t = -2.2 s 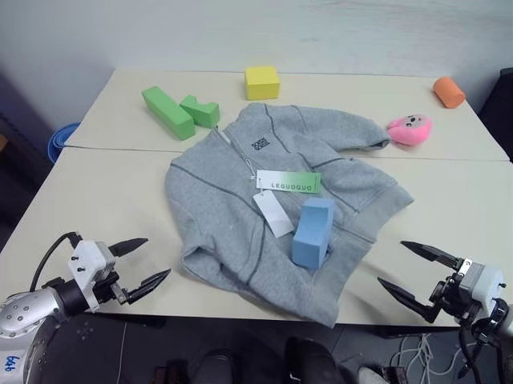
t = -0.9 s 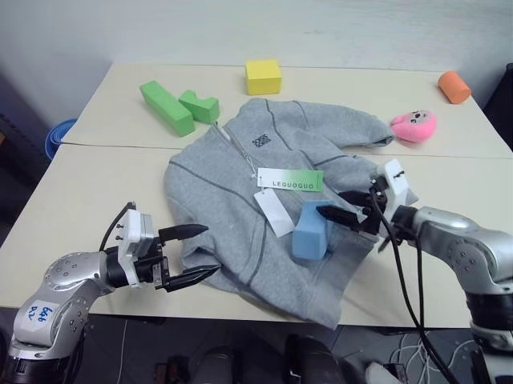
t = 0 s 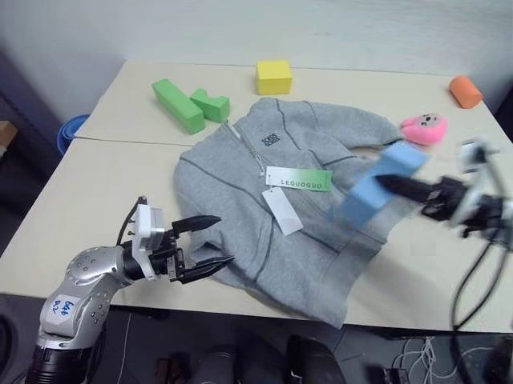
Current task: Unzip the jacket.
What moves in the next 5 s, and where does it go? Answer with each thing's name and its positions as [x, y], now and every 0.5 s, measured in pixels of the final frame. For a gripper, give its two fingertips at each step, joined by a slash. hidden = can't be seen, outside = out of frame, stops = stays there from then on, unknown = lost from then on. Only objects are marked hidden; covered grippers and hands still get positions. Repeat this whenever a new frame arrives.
blue foam block: [382, 183] [488, 203] [496, 209] stops
grey zip jacket: [289, 206] [280, 204] [281, 204] [287, 205] [292, 206] [294, 222] [304, 236] [311, 241] stops
green and white brand tag: [299, 179] [289, 179] [289, 178] [296, 179] [298, 182] [300, 205] [310, 215] [316, 213] [314, 212] [309, 211] [316, 205]
white paper tag: [283, 210] [274, 210] [275, 210] [280, 211] [285, 215] [304, 238] [325, 244] [333, 238] [330, 236] [314, 232] [319, 223]
left gripper: [221, 218]/[234, 258] [220, 213]/[235, 249] [168, 192]/[185, 225] [186, 193]/[190, 230] [198, 221]/[199, 237] [223, 288]/[224, 292] [236, 312]/[237, 326] [243, 257]/[244, 286] [253, 197]/[257, 236] [246, 208]/[252, 242] [247, 210]/[254, 243]
right gripper: [383, 178]/[374, 178] [490, 190]/[483, 189] [420, 180]/[400, 209] [313, 235]/[302, 277] [306, 262]/[300, 283] [355, 272]/[349, 282] [405, 266]/[400, 280] [375, 233]/[368, 260] [310, 200]/[301, 240] [284, 206]/[279, 241] [290, 205]/[286, 226]

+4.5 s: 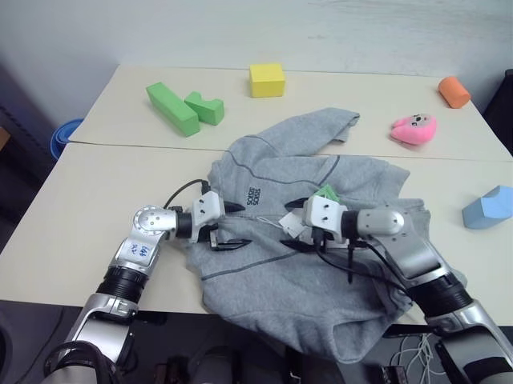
green and white brand tag: [309, 211] [316, 205] [322, 199] [328, 207] [325, 206] [324, 205] [323, 204] [323, 203] [326, 193] [321, 177] [303, 177]
white paper tag: [314, 232] [319, 223] [324, 213] [334, 218] [332, 217] [330, 217] [328, 215] [324, 211] [331, 205] [339, 198] [331, 213]
right gripper: [284, 206]/[279, 241] [290, 205]/[286, 226] [296, 203]/[294, 211] [315, 209]/[311, 222] [322, 204]/[316, 224] [323, 205]/[319, 227] [325, 202]/[324, 224] [315, 196]/[313, 216] [322, 194]/[321, 207] [356, 183]/[355, 194] [349, 191]/[341, 218]

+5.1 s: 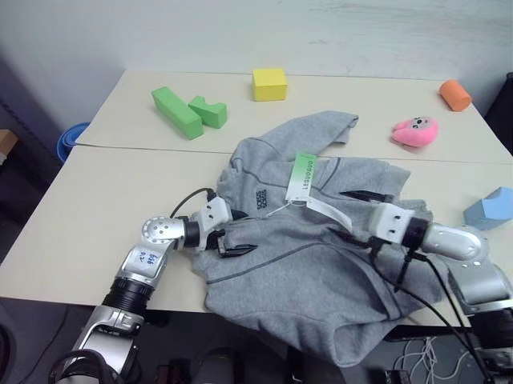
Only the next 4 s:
blue foam block: [495, 209] [495, 209] [495, 209] [495, 209] [493, 208] [487, 206] [473, 200] [452, 194] [444, 192]
grey zip jacket: [314, 241] [314, 241] [314, 241] [316, 241] [319, 241] [316, 241] [307, 242] [294, 242] [289, 242]
green and white brand tag: [301, 177] [303, 176] [305, 171] [325, 166] [406, 155] [485, 162] [474, 150] [467, 166] [469, 175]
white paper tag: [329, 213] [329, 206] [326, 193] [325, 186] hidden hidden hidden hidden hidden
left gripper: [248, 215]/[258, 246] [249, 215]/[259, 246] [250, 214]/[260, 246] [251, 214]/[261, 246] [249, 215]/[259, 247] [244, 217]/[255, 250] [238, 219]/[245, 254] [227, 224]/[230, 258] [214, 230]/[219, 266]
right gripper: [339, 193]/[328, 228] [303, 165]/[293, 202] [299, 172]/[295, 189] [321, 170]/[320, 175] [406, 156]/[405, 162] [485, 164]/[483, 169] [473, 155]/[471, 162] [460, 176]/[457, 180] [456, 188]/[448, 197]

